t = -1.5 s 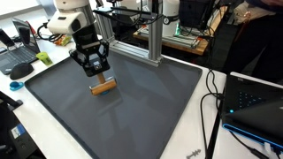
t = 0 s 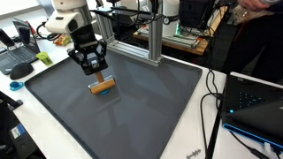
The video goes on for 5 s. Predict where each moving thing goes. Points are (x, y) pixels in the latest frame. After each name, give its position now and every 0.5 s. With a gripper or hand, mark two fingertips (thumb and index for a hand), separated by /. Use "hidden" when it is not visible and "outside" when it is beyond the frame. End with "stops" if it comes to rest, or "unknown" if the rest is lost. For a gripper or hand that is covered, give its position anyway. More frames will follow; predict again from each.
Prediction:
wooden hand roller: (101, 83) (101, 84) (102, 84) (102, 84) (104, 85) (105, 86) (103, 84) (101, 82) (100, 78) (97, 68) (84, 66)
human hand: (261, 1)/(266, 8) outside outside outside outside (271, 1)/(276, 7) (260, 1)/(267, 7) (258, 1)/(264, 8) outside outside outside
gripper: (91, 69)/(101, 66) (89, 68)/(99, 65) (89, 68)/(99, 65) (92, 70)/(102, 66) (95, 71)/(105, 67) (95, 72)/(104, 68) (92, 70)/(102, 66) (89, 68)/(99, 64) (88, 66)/(98, 63) (81, 49)/(92, 46) (66, 41)/(76, 41)

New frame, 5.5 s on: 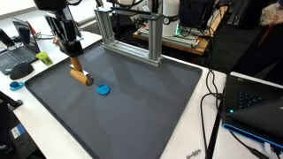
wooden hand roller: (80, 73) (85, 71) (90, 75) (95, 81) (98, 84) (99, 85) (99, 85) (100, 84) (101, 84) (102, 83) (97, 88)
gripper: (67, 48)/(73, 51) (75, 45)/(80, 50) (84, 56)/(89, 61) (90, 63)/(94, 67) (90, 64)/(95, 68) (91, 64)/(96, 69) (92, 64)/(97, 68) (92, 64)/(98, 68) (94, 63)/(100, 67) (93, 64)/(99, 67) (89, 67)/(94, 71)

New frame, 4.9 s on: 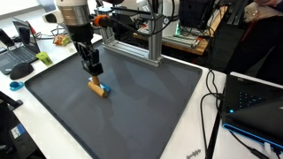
wooden hand roller: (97, 87) (95, 90) (96, 90) (96, 89) (96, 89) (96, 89) (96, 88) (96, 88) (97, 87) (98, 86) (108, 77)
gripper: (89, 67)/(95, 71) (88, 69)/(94, 74) (89, 69)/(96, 73) (90, 69)/(97, 73) (90, 69)/(97, 73) (90, 69)/(97, 72) (89, 68)/(97, 72) (89, 68)/(97, 72) (89, 67)/(97, 71) (90, 67)/(97, 70) (98, 61)/(105, 63)

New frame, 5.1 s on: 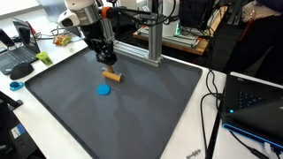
wooden hand roller: (111, 74) (120, 66) (111, 72) (104, 81) (100, 85) (101, 84) (103, 83) (101, 85) (97, 89) (99, 87) (103, 83)
gripper: (102, 58)/(109, 60) (110, 53)/(117, 54) (101, 54)/(108, 56) (95, 61)/(101, 64) (91, 65)/(98, 68) (92, 65)/(99, 68) (94, 63)/(101, 67) (91, 65)/(98, 69) (88, 70)/(95, 73) (90, 67)/(97, 71) (97, 63)/(104, 66)

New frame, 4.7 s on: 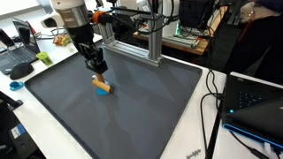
wooden hand roller: (102, 84) (104, 83) (106, 81) (106, 82) (99, 87) (94, 91) (97, 88) (105, 82) (105, 77) (100, 72) (94, 67)
gripper: (92, 65)/(99, 68) (98, 62)/(105, 65) (96, 64)/(102, 67) (95, 64)/(102, 67) (90, 66)/(96, 70) (86, 71)/(92, 75) (89, 68)/(96, 71) (93, 64)/(100, 67) (98, 62)/(105, 64) (87, 52)/(97, 53) (81, 48)/(93, 47)

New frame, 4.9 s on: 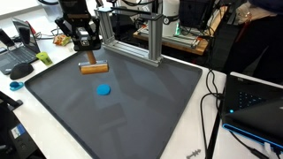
wooden hand roller: (93, 66) (98, 71) (102, 75) (105, 80) (102, 83) (100, 85) (99, 85) (97, 83) (98, 84) (102, 87) (103, 87)
gripper: (81, 46)/(93, 45) (87, 55)/(98, 52) (91, 59)/(101, 55) (93, 64)/(102, 59) (89, 69)/(99, 64) (88, 71)/(97, 66) (87, 71)/(96, 66) (85, 70)/(94, 65) (87, 71)/(95, 66) (92, 74)/(101, 68) (92, 74)/(101, 68)

